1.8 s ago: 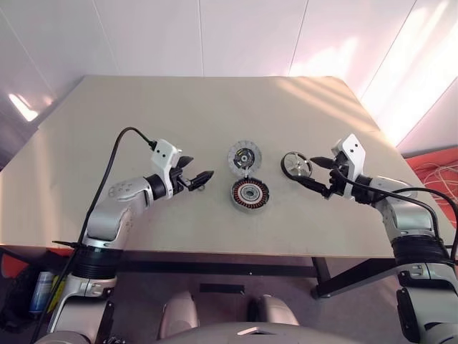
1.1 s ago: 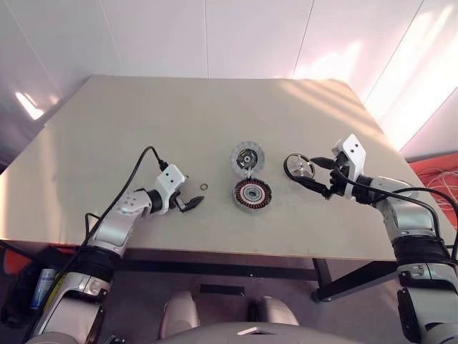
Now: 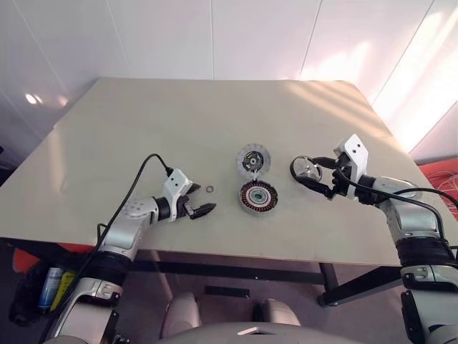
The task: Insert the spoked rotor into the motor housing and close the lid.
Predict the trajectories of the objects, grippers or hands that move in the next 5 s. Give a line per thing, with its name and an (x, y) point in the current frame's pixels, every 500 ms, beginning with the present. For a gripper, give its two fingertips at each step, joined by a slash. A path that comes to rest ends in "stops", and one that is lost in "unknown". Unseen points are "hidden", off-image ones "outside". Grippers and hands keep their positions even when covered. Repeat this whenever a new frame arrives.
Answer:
small metal ring: (210, 189) (215, 188) (213, 188) hidden hidden hidden hidden hidden hidden hidden (262, 196)
left gripper: (201, 186)/(217, 204) (211, 183)/(227, 201) (215, 182)/(225, 194) (221, 177)/(228, 186) (226, 173)/(231, 178) (242, 170)/(246, 176) (256, 179)/(260, 185) (261, 187)/(266, 193) (263, 189)/(268, 196) (263, 187)/(269, 199) (262, 172)/(270, 185)

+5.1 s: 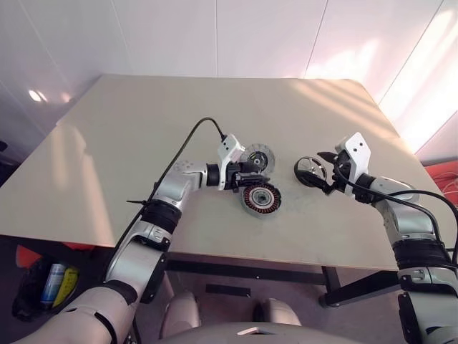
left gripper: (261, 168)/(270, 179) (228, 160)/(237, 168) (219, 163)/(229, 170) (216, 165)/(226, 171) (216, 164)/(226, 171) stops
right gripper: (317, 153)/(299, 173) (281, 184)/(278, 196) (266, 193)/(263, 202) (261, 192)/(259, 202) (259, 190)/(257, 199) (258, 189)/(255, 198) (256, 190)/(254, 198) (255, 191)/(254, 199) (256, 190)/(254, 199) (255, 183)/(253, 191) (257, 181)/(256, 187)

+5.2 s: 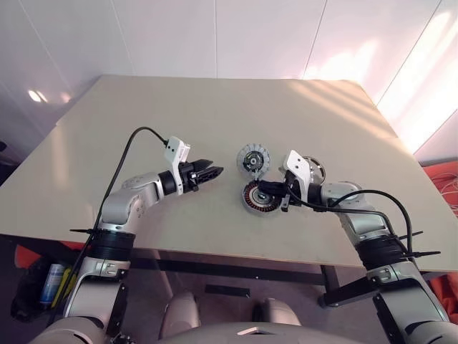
right gripper: (258, 183)/(258, 188) (258, 183)/(257, 188) (256, 183)/(256, 188) (254, 185)/(254, 189) (255, 190)/(255, 194) (256, 187)/(256, 191) (255, 193)/(255, 197) (254, 181)/(254, 184) (285, 160)/(282, 163) (323, 137)/(317, 140) (336, 148)/(328, 153)

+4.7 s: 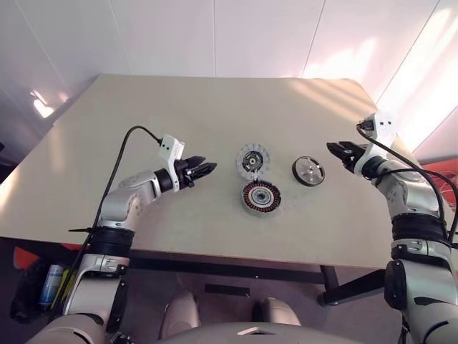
spoked rotor: (309, 171) (309, 171) (309, 171) (304, 169) (300, 167) (300, 161) (289, 170) (269, 180) (267, 189) stops
right gripper: (339, 142)/(326, 144) (334, 153)/(329, 159) (330, 163)/(332, 175) (314, 166)/(319, 178) (304, 164)/(308, 173) (306, 159)/(308, 166) (296, 169)/(298, 175) (276, 178)/(278, 184) (274, 188)/(276, 193) (273, 190)/(274, 195) (271, 191)/(273, 196)

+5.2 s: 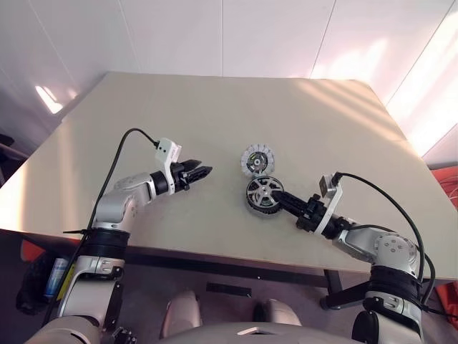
round grey motor lid: (258, 162) (255, 162) (251, 165) (250, 167) (250, 169) stops
right gripper: (271, 192)/(273, 197) (272, 183)/(274, 198) (280, 178)/(280, 193) (279, 177)/(279, 186) (278, 176)/(278, 180) (273, 184)/(273, 188) (270, 192)/(270, 196) (268, 187)/(268, 191) (258, 189)/(258, 192) (252, 186)/(252, 189) (253, 187)/(253, 191)

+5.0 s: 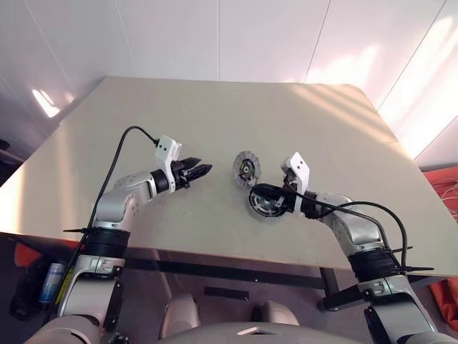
spoked rotor: (268, 201) (268, 201) (266, 200) (265, 199) (263, 199) (260, 199) (254, 199) (251, 199) (253, 188) (252, 187) (235, 182)
motor housing with copper coils: (268, 203) (268, 203) (266, 202) (265, 201) (263, 201) (260, 201) (254, 201) (251, 201) (253, 191) (252, 189) (235, 185)
round grey motor lid: (246, 169) (246, 170) (244, 170) (243, 168) (242, 168) (236, 173) (223, 186) (220, 183) (228, 163) (243, 158) (241, 157)
left gripper: (202, 159)/(213, 166) (202, 159)/(213, 166) (203, 161)/(214, 167) (205, 163)/(216, 168) (204, 162)/(215, 167) (204, 161)/(215, 167) (204, 161)/(215, 166) (203, 161)/(214, 166) (203, 166)/(214, 171) (185, 163)/(197, 168) (179, 163)/(191, 168)
right gripper: (253, 187)/(253, 191) (270, 176)/(270, 179) (277, 189)/(278, 196) (271, 200)/(274, 205) (272, 202)/(276, 209) (269, 202)/(276, 212) (266, 201)/(276, 214) (263, 200)/(273, 213) (260, 196)/(263, 201) (249, 197)/(251, 201) (222, 186)/(224, 190)

